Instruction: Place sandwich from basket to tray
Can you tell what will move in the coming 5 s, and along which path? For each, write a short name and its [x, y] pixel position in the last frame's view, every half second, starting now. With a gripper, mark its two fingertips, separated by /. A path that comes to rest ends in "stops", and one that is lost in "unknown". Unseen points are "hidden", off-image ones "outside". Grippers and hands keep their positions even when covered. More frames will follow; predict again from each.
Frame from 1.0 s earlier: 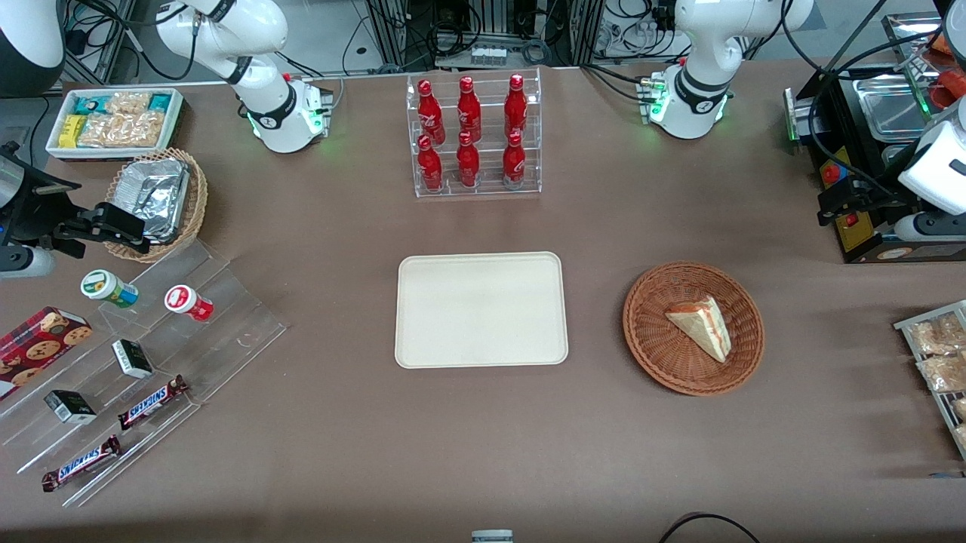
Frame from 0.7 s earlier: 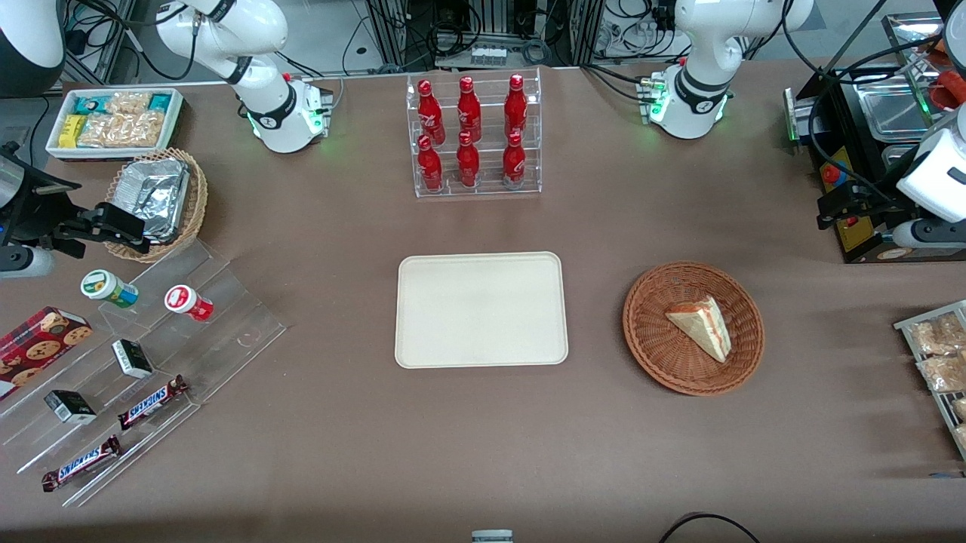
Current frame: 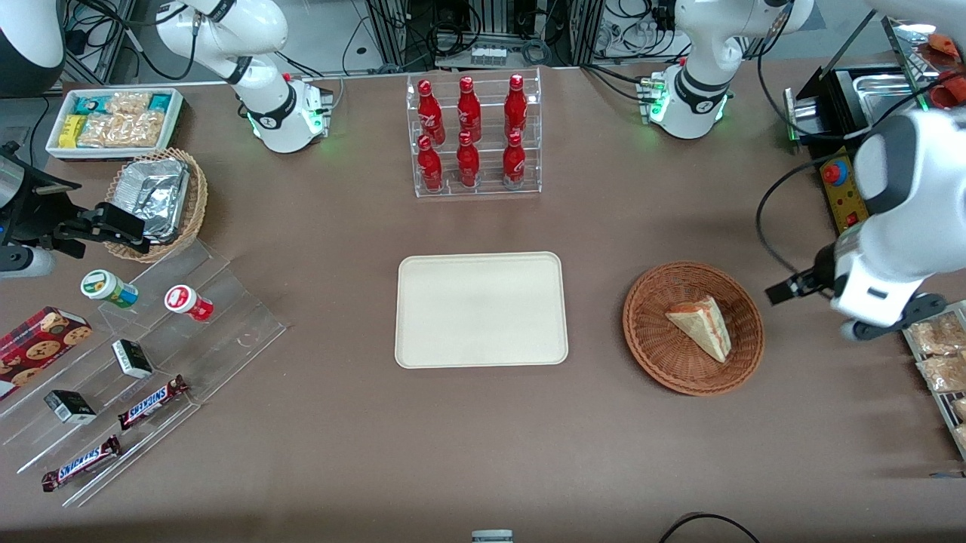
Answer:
triangular sandwich: [700, 326] [700, 326] [700, 326] [700, 326] [700, 326] [703, 324] [673, 301] [607, 293] [534, 298] [507, 306] [501, 308]
gripper: [772, 296]/[820, 277] [734, 342]/[766, 313] [711, 337]/[738, 308] [696, 328]/[723, 300] [695, 324]/[716, 302] [704, 316]/[711, 308] [687, 283]/[693, 279] [596, 272]/[603, 269] [521, 276]/[528, 275] [503, 289]/[510, 288] [497, 293]/[504, 292]

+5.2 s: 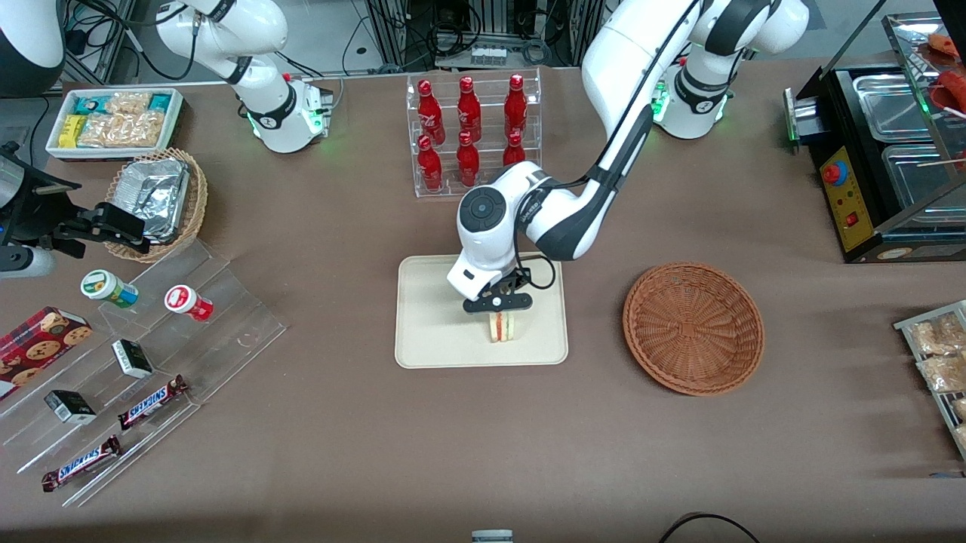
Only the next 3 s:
gripper: [498, 294]/[504, 293] [495, 295]/[507, 294] [482, 296]/[523, 291] [546, 284]/[596, 269] [635, 261]/[691, 251] [715, 247]/[775, 244] [754, 219]/[814, 220]

